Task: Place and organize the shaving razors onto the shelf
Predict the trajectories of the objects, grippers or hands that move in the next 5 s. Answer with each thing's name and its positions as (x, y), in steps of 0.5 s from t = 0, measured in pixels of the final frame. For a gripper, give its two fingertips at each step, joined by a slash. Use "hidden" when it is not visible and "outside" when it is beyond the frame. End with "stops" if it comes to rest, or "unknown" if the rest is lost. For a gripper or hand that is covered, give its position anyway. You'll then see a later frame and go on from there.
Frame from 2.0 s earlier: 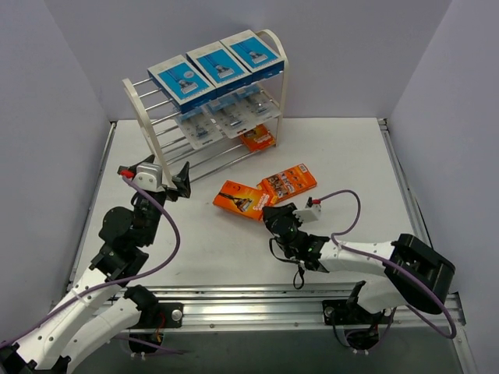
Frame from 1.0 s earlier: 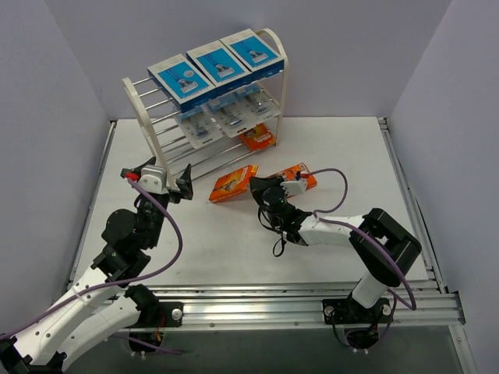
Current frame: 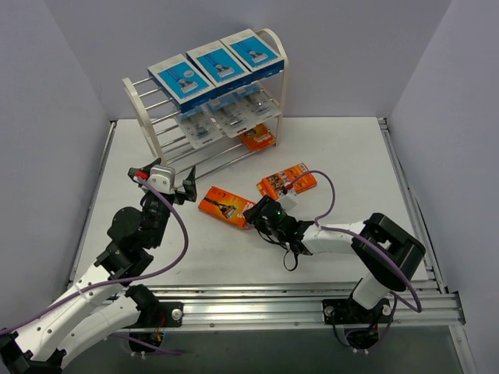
orange razor box: (227, 207) (226, 209) (224, 208) (223, 209) (223, 211) (224, 200) (223, 174) (220, 163) (221, 155) (223, 147) (226, 145)
robot's left gripper: (161, 159)/(194, 167) (160, 159)/(194, 167) (159, 159)/(193, 167) (158, 159)/(192, 167) (158, 159)/(192, 167) (157, 159)/(191, 167) (155, 159)/(189, 167) (151, 160)/(186, 167) (153, 162)/(188, 170) stops
robot's right gripper: (245, 213)/(252, 218) (244, 219)/(251, 223) (243, 219)/(245, 220) (242, 219)/(243, 219) (242, 222)/(243, 222) (244, 213)/(244, 213) (243, 188)/(243, 189) (237, 176)/(237, 176) (233, 167)/(233, 167) (232, 159)/(232, 160) (234, 156)/(234, 157)

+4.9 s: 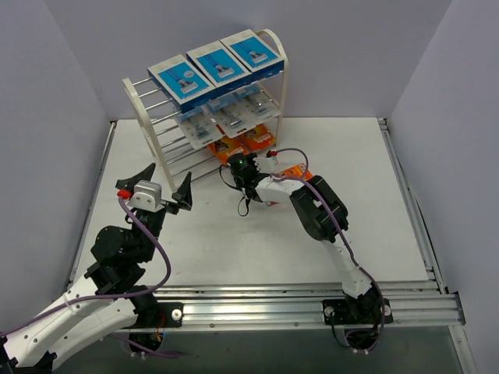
robot's right gripper: (234, 157)/(234, 157) (234, 154)/(235, 155) (234, 154)/(234, 154) (236, 153)/(237, 154) (236, 149)/(238, 155) (237, 149)/(243, 163) (245, 146)/(254, 161) (267, 165)/(284, 174) (307, 167)/(324, 175) (297, 174)/(314, 180) (293, 184)/(308, 189)

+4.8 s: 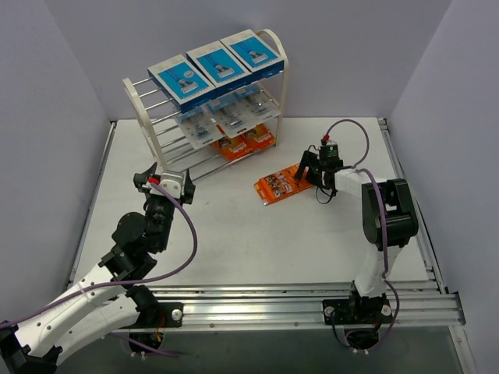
orange razor box: (284, 184) (270, 183) (270, 183) (270, 183) (266, 185) (247, 192) (247, 192) (247, 193) (243, 197) (239, 202) (235, 208)
robot's left gripper: (157, 163)/(188, 169) (154, 162)/(188, 169) (155, 162)/(190, 170) (157, 162)/(191, 170) (159, 163)/(193, 171) (159, 162)/(193, 170) (163, 162)/(196, 171) (169, 163)/(202, 173) (171, 162)/(203, 173) (172, 162)/(204, 173) (178, 164)/(209, 176)
robot's right gripper: (296, 176)/(312, 182) (269, 210)/(282, 210) (290, 180)/(303, 183) (287, 167)/(301, 171) (279, 179)/(293, 181) (257, 206)/(268, 203) (269, 187)/(279, 188) (269, 168)/(277, 173) (264, 164)/(271, 168) (254, 170)/(261, 172) (252, 195)/(256, 195)

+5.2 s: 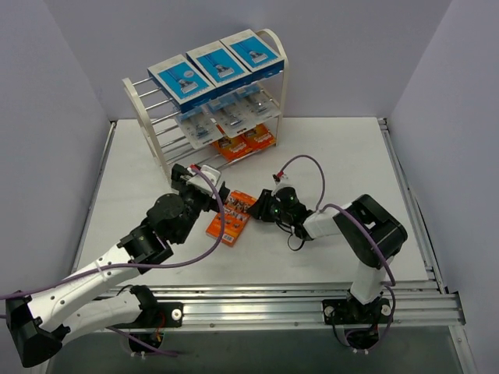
orange razor box: (232, 218) (238, 226) (238, 227) (238, 227) (237, 227) (235, 226) (234, 226) (233, 225) (231, 226) (230, 226) (234, 222)
robot's left gripper: (195, 167)/(224, 182) (218, 188)/(242, 204) (222, 193)/(244, 207) (225, 202)/(245, 214) (232, 203)/(242, 209) (235, 203)/(242, 207) (235, 206)/(238, 208) (238, 207)/(240, 208) (239, 208)/(240, 209) (229, 201)/(240, 208) (209, 173)/(232, 185)
robot's right gripper: (249, 211)/(253, 211) (257, 227)/(264, 228) (269, 232)/(276, 234) (270, 227)/(275, 230) (263, 213)/(268, 218) (260, 207)/(263, 213) (259, 207)/(261, 211) (257, 206)/(258, 208) (257, 208)/(257, 208) (256, 208)/(256, 208) (259, 202)/(259, 202)

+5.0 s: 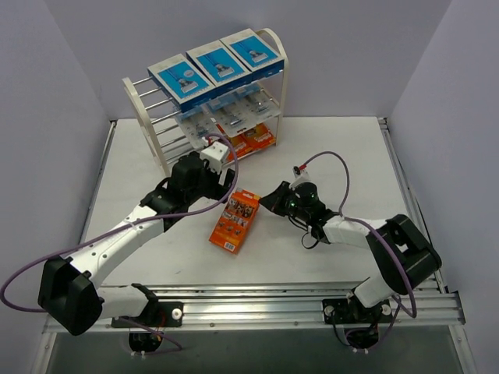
orange razor box: (235, 221) (239, 221) (246, 224) (242, 227) (241, 227) (237, 226) (222, 213) (223, 213) (236, 218) (243, 222) (237, 220)
robot's left gripper: (208, 174)/(232, 186) (211, 171)/(233, 188) (222, 179)/(237, 204) (234, 195)/(242, 218) (239, 207)/(243, 219) (243, 217)/(243, 217) (224, 199)/(224, 199) (238, 202)/(238, 202) (250, 211)/(250, 211) (256, 217)/(256, 217) (259, 220)/(259, 221)
robot's right gripper: (259, 201)/(259, 201) (257, 199)/(257, 199) (257, 206)/(257, 206) (256, 214)/(256, 214) (256, 215)/(256, 215) (258, 214)/(259, 213) (263, 207)/(273, 205) (270, 218)/(281, 227) (265, 212)/(275, 227) (263, 202)/(270, 218) (253, 205)/(257, 217)

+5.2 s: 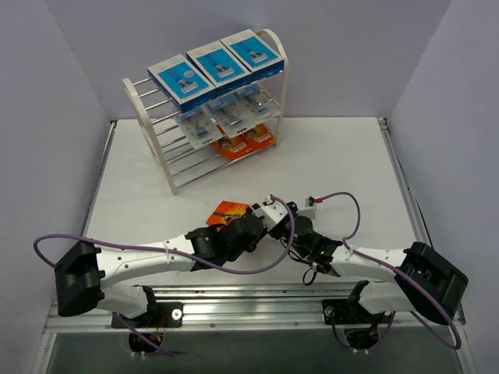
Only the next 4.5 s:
orange razor box: (234, 220) (238, 227) (244, 233) (238, 244) (227, 255) (221, 256) (216, 254) stops
robot's left gripper: (257, 217)/(263, 224) (256, 219)/(271, 238) (252, 216)/(266, 239) (214, 187)/(236, 203) (171, 170)/(200, 176) stops
robot's right gripper: (255, 210)/(256, 213) (261, 218)/(262, 221) (267, 222)/(270, 225) (256, 237)/(259, 237) (240, 261)/(244, 259) (237, 269)/(241, 266) (231, 268)/(236, 265) (230, 274)/(239, 268) (233, 273)/(235, 271) (236, 255)/(238, 254)

